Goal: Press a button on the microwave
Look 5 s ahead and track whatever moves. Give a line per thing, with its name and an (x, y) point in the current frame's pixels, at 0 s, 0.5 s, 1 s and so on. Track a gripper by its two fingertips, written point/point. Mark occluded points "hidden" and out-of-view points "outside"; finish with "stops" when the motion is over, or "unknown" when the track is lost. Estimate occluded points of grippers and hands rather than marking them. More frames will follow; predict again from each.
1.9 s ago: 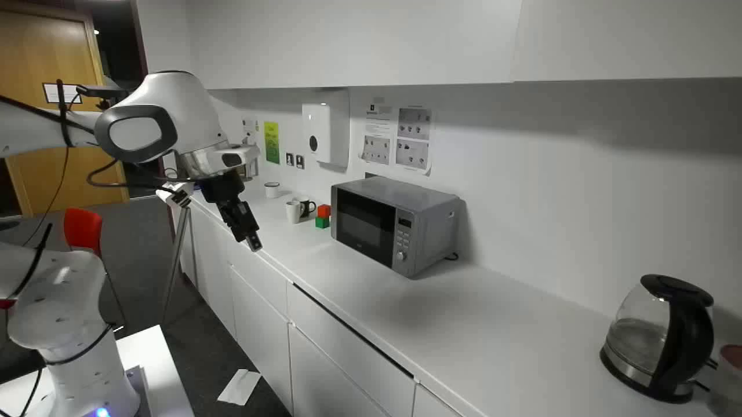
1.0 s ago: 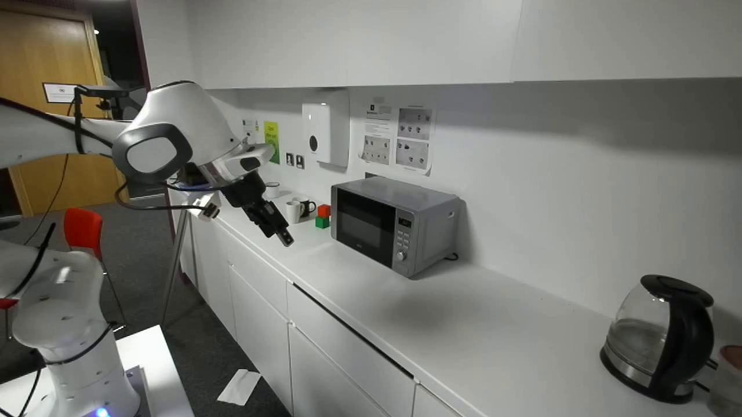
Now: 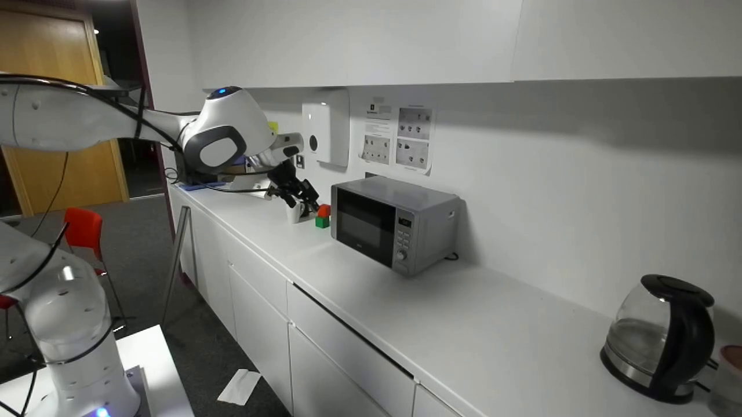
gripper: (318, 211)/(296, 206) (320, 212)/(298, 207) (320, 212)/(298, 207) (320, 212)/(298, 207) (323, 213)/(301, 207) (336, 227)/(322, 222) (337, 220)/(337, 220) (348, 214)/(348, 214) (359, 220)/(358, 220) (370, 227)/(370, 227) (383, 236)/(383, 235)

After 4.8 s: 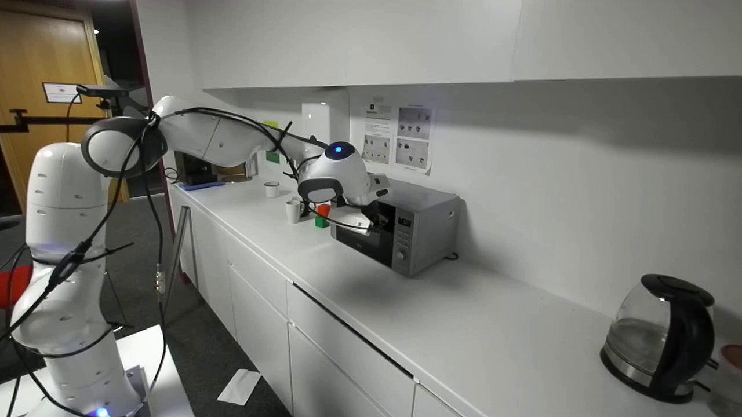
gripper: (378, 233)/(377, 233) (389, 237)/(388, 237) (393, 235)/(393, 235) (393, 235)/(393, 235) (391, 237)/(391, 237) (391, 239)/(390, 239) (392, 246)/(392, 246) (395, 247)/(395, 247) (400, 247)/(400, 247) stops

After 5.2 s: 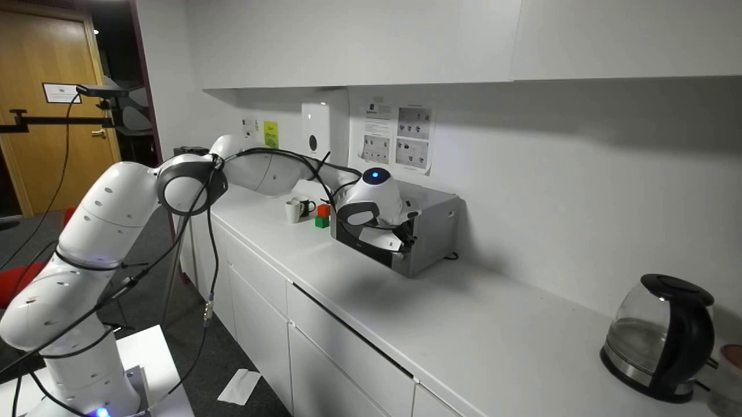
gripper: (405, 250)/(404, 250) (404, 251)/(404, 251) (404, 251)/(404, 251) (404, 251)/(404, 251) (405, 251)/(404, 251) (405, 251)/(405, 251) (405, 251)/(405, 251) (405, 250)/(404, 250) (404, 245)/(404, 245) (399, 252)/(399, 252) (371, 248)/(370, 248)

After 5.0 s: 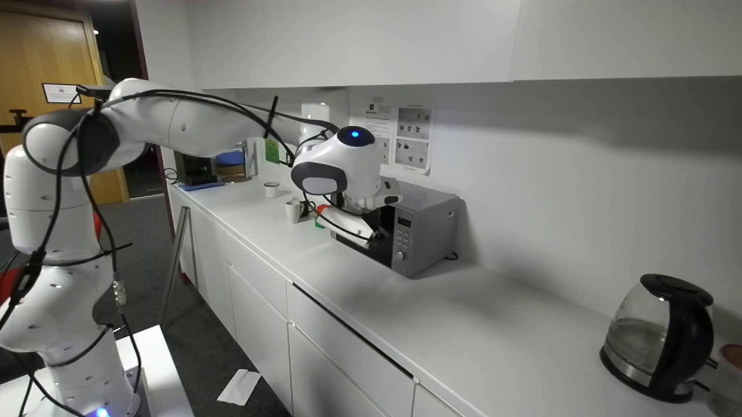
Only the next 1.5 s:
gripper: (371, 248)/(370, 248) (331, 244)/(331, 244) (314, 243)/(314, 243) (314, 242)/(314, 242)

